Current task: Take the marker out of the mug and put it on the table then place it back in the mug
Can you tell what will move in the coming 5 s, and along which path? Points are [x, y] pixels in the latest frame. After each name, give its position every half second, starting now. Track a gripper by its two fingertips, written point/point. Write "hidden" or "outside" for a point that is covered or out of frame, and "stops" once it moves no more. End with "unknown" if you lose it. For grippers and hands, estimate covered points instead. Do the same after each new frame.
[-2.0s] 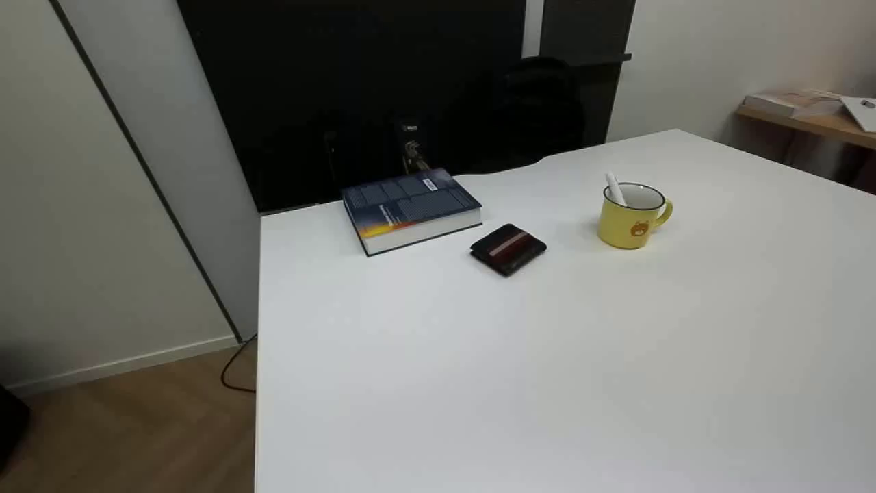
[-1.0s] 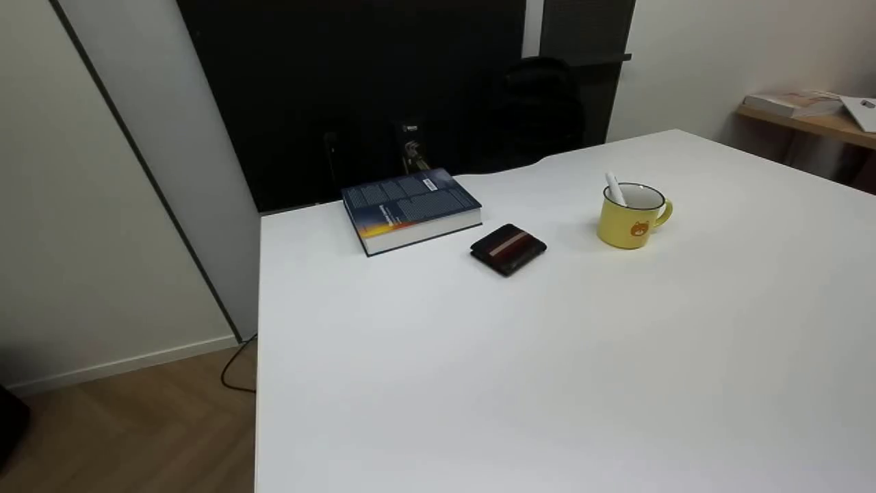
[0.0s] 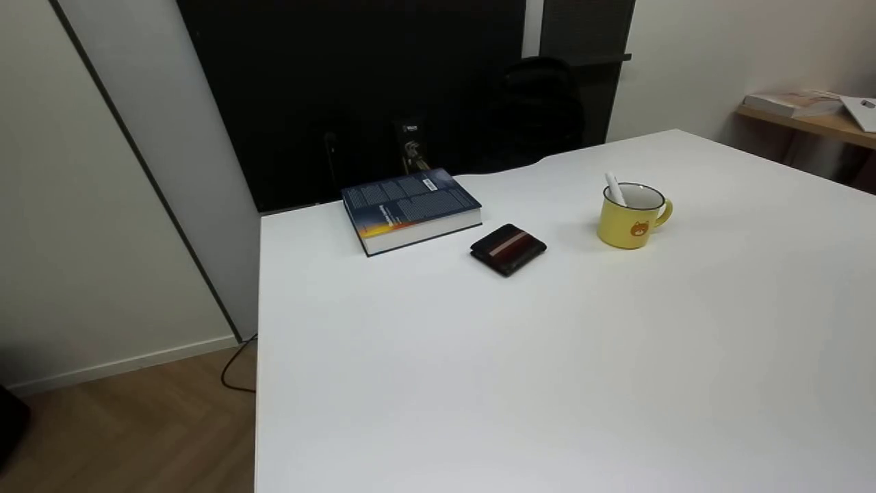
gripper: outside [860, 32]/[781, 30] [856, 35]/[778, 33] [788, 71]/[719, 72] [716, 116]/[658, 120] [697, 150]/[641, 156] [689, 164]/[635, 170] [678, 163]/[626, 168] [660, 162]/[610, 165] [646, 176]/[598, 179] [634, 184]/[609, 187]

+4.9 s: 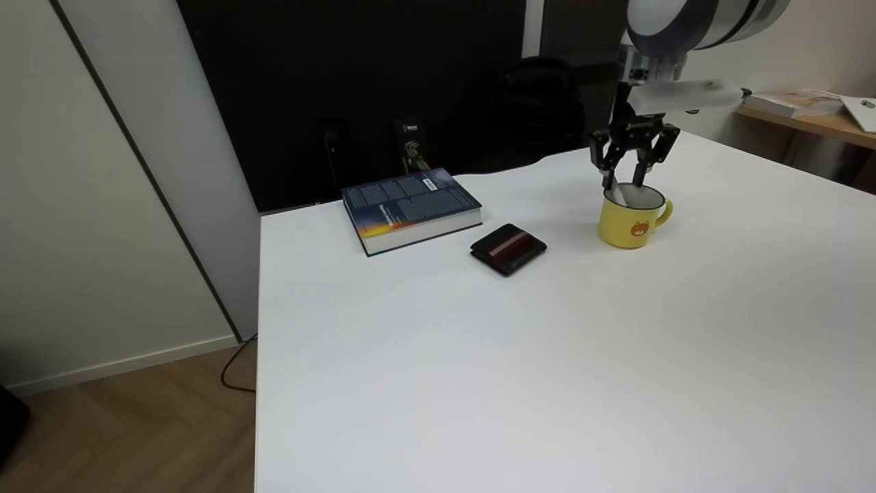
white marker with blue cap: [624, 205] [626, 200] [655, 173] [725, 165] [764, 211] [787, 241] [787, 252] stops
gripper: [636, 184]/[607, 187] [626, 184]/[617, 185] [642, 138]/[632, 139] [728, 140]/[716, 141] [765, 193]/[752, 194] [793, 209]/[773, 209] [771, 193]/[722, 194] [792, 199]/[729, 201] [818, 220]/[752, 221] [814, 220]/[748, 221] [822, 239]/[756, 241]

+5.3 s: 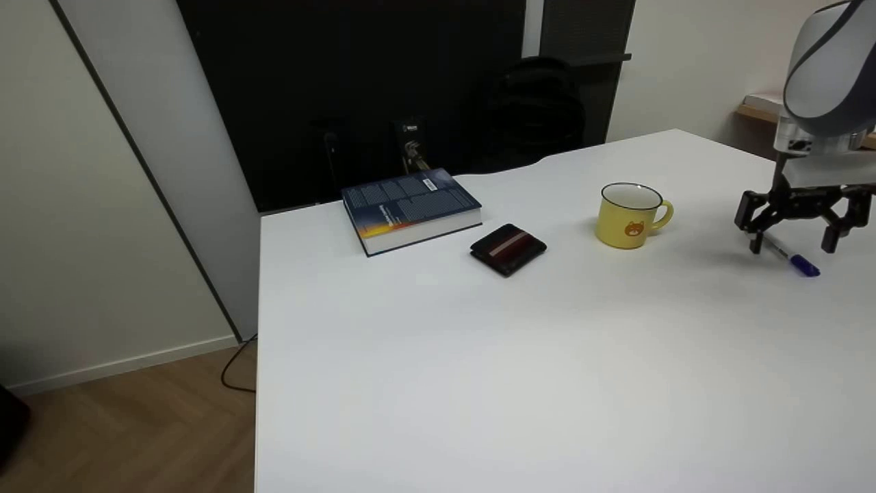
white marker with blue cap: [787, 252] [787, 252] [790, 252] [793, 250] [768, 222] [703, 185] [672, 149] [671, 155] [661, 166] [646, 180] [646, 187]
gripper: [825, 248]/[758, 249] [826, 256]/[759, 255] [809, 256]/[765, 254] [801, 251]/[788, 250] [774, 226]/[761, 225] [701, 187]/[689, 187] [677, 147]/[666, 148] [687, 146]/[675, 146] [661, 174]/[650, 173] [648, 187]/[637, 185] [650, 195]/[639, 193]

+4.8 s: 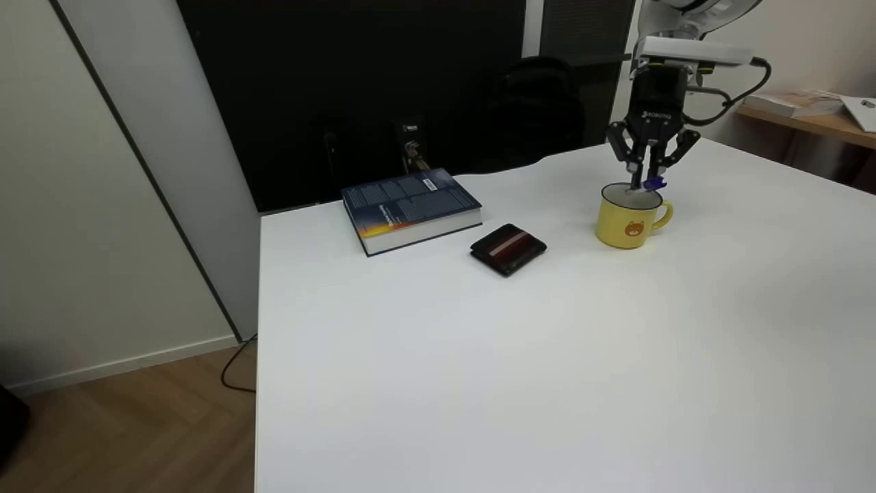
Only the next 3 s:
white marker with blue cap: [645, 186] [649, 189] [649, 190] [641, 198] [628, 214] stops
gripper: [649, 192]/[637, 190] [653, 196]/[642, 194] [653, 196]/[642, 194] [657, 196]/[638, 194] [672, 194]/[624, 187] [659, 174]/[609, 172] [645, 154]/[604, 160]

